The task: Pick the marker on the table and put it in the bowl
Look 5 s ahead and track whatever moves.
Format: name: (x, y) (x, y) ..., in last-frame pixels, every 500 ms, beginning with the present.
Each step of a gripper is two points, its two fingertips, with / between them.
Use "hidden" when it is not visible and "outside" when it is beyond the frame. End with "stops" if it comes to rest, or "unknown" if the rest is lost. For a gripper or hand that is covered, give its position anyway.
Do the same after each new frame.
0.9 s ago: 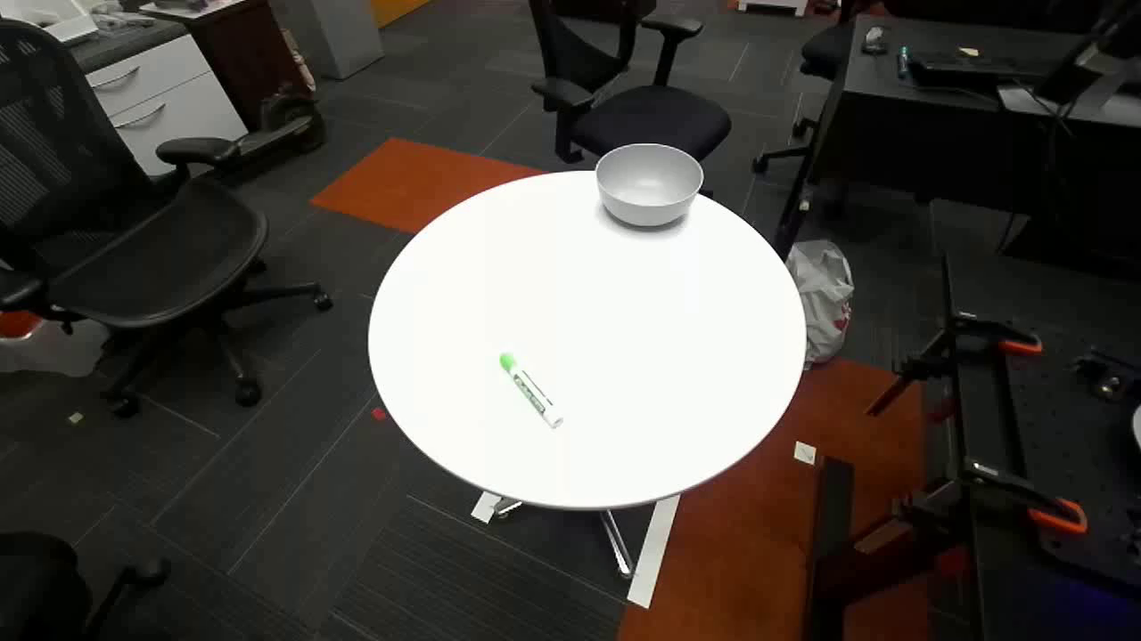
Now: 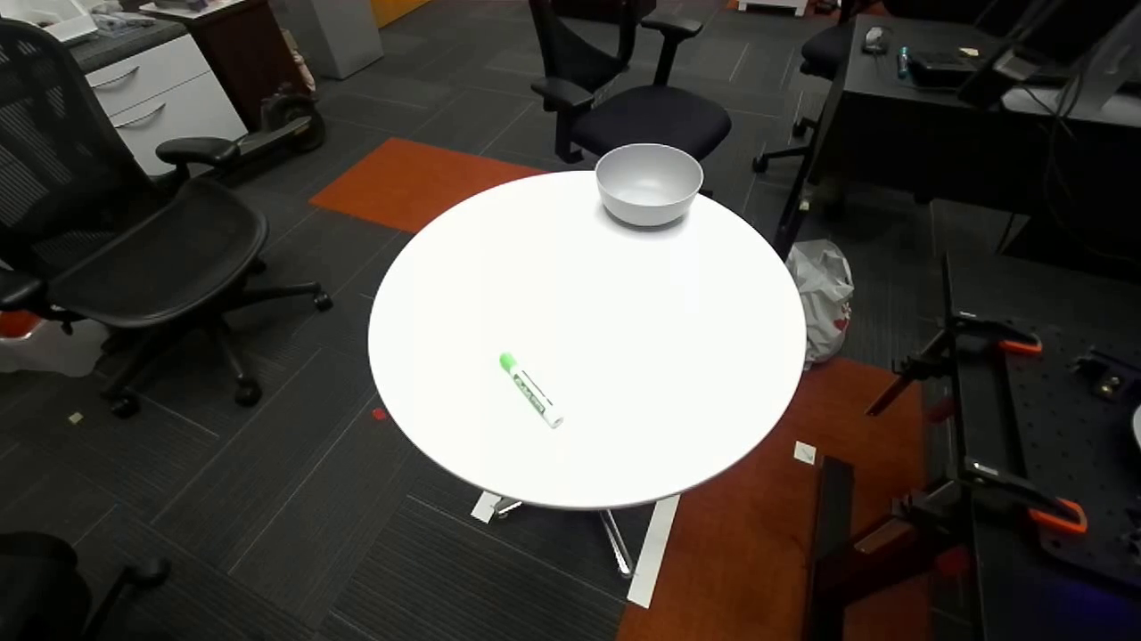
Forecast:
white marker with green cap: (531, 390) (531, 390) (531, 390) (531, 390) (531, 390) (531, 390) (531, 390) (531, 390) (530, 392) (553, 329) (591, 221)
gripper: (987, 28)/(973, 95) (812, 159)/(774, 216) (683, 261)/(624, 320) (593, 303)/(530, 357) (570, 353)/(510, 405) (553, 363)/(494, 410) (544, 368)/(484, 410) (540, 374)/(492, 408) (526, 380)/(511, 390) (521, 355)/(509, 362) (560, 223)/(548, 230)

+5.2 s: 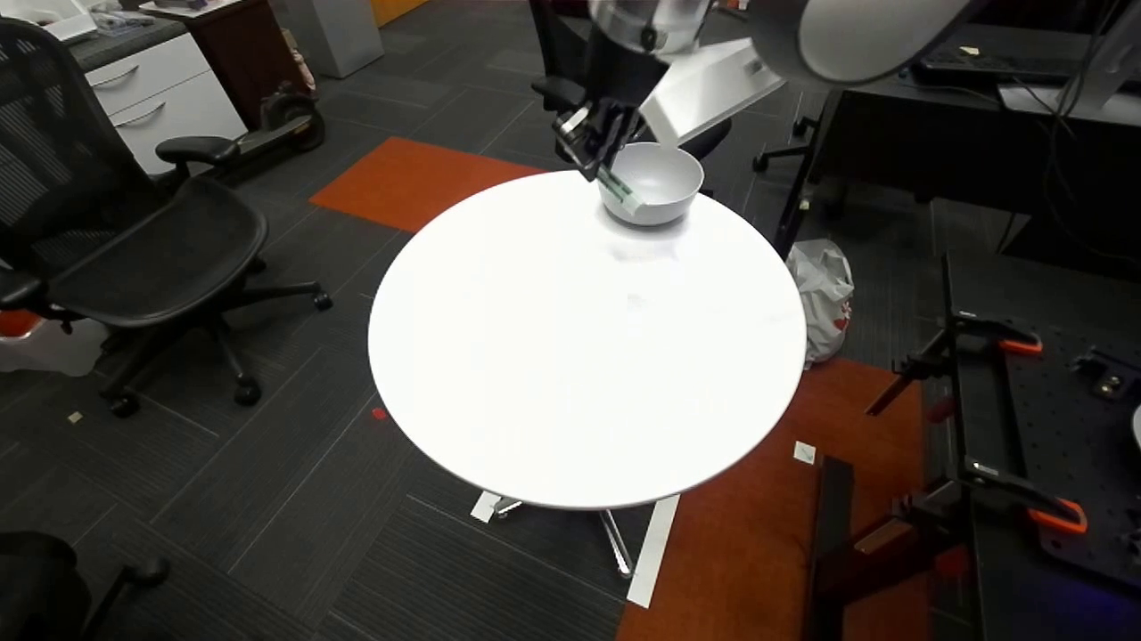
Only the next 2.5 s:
white marker with green cap: (606, 178) (683, 108) (712, 102) (701, 118) (669, 161) (644, 196)
gripper: (596, 169)/(584, 176) (682, 95)/(672, 101) (710, 96)/(700, 100) (696, 103)/(686, 106) (670, 110)/(660, 112) (666, 106)/(638, 111)

